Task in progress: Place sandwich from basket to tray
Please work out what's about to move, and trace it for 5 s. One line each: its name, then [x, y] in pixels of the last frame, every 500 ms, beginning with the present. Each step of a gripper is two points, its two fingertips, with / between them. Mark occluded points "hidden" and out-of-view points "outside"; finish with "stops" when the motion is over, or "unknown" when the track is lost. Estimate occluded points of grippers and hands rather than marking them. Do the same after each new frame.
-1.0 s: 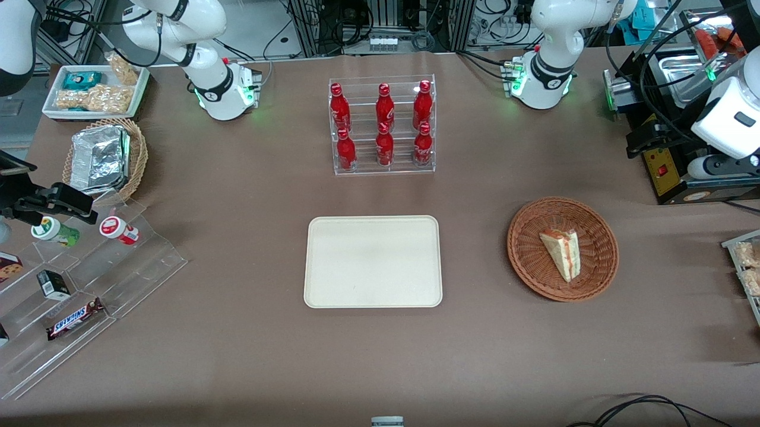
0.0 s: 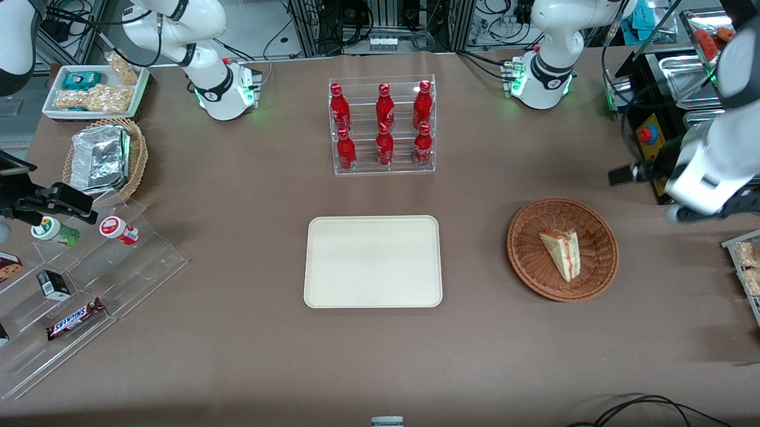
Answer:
triangular sandwich: [563, 253] [563, 253] [563, 253] [563, 253] [563, 253] [577, 254] [522, 240] [457, 234] [399, 234] [381, 249] [375, 256]
gripper: [611, 183]/[655, 173] [560, 243]/[592, 224] [552, 242]/[580, 223] [554, 248]/[579, 230] [551, 250]/[572, 234] [573, 248]/[581, 242] [530, 228]/[538, 225] [455, 205]/[463, 205] [404, 210]/[411, 211] [380, 236]/[387, 235] [365, 248]/[391, 244]

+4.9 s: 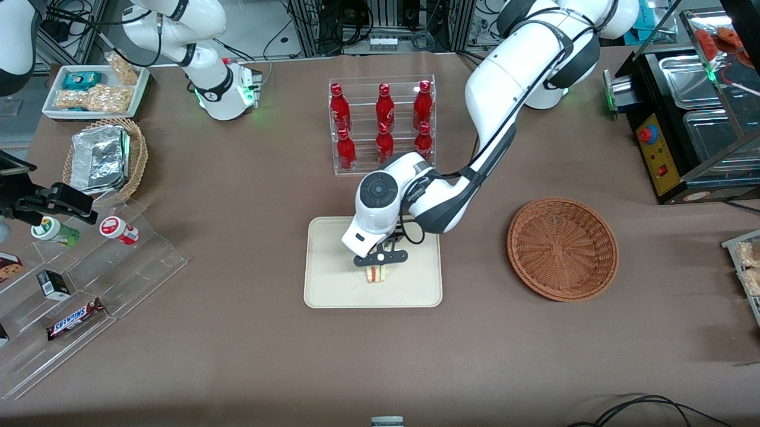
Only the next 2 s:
gripper: [367, 247]/[385, 244] [400, 235]/[437, 227] [547, 170]/[593, 161] [628, 135]/[678, 125] [619, 142]/[670, 136]

